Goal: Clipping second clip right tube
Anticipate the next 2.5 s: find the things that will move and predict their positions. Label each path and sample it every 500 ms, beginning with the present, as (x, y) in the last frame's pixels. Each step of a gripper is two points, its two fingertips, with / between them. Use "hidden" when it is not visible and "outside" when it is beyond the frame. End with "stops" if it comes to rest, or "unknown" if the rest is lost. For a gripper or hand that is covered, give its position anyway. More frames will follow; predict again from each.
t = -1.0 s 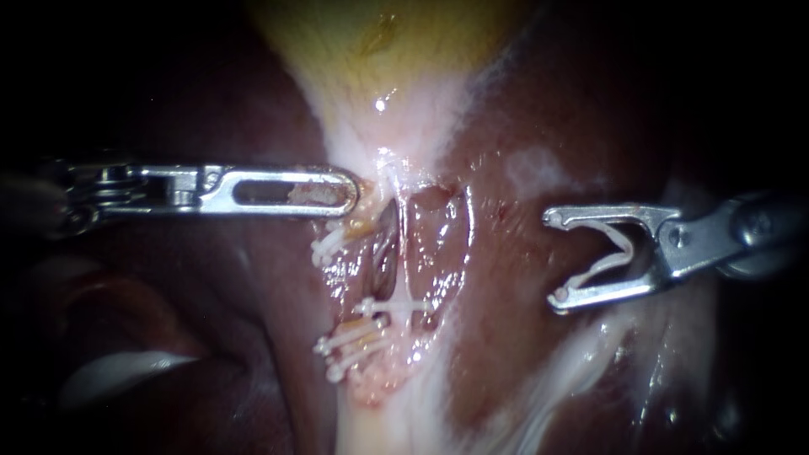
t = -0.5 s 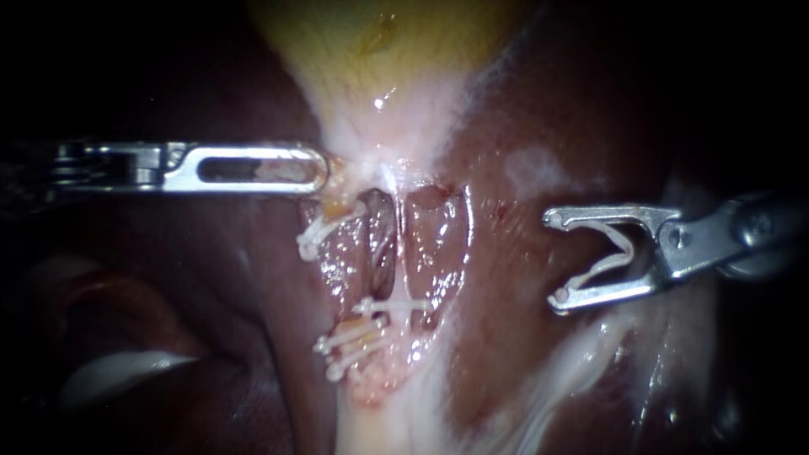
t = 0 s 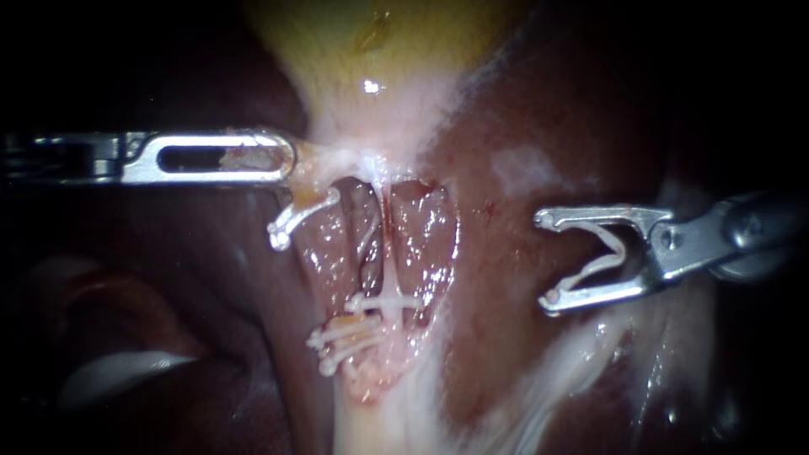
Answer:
white surgical clip: (585, 257) (490, 272) (445, 275) (410, 284) (390, 301) (374, 304)
right gripper: (537, 217)/(542, 306) (451, 236)/(446, 313) (417, 243)/(400, 312) (385, 255)/(366, 318) (358, 274)/(349, 335) (335, 290)/(331, 322)

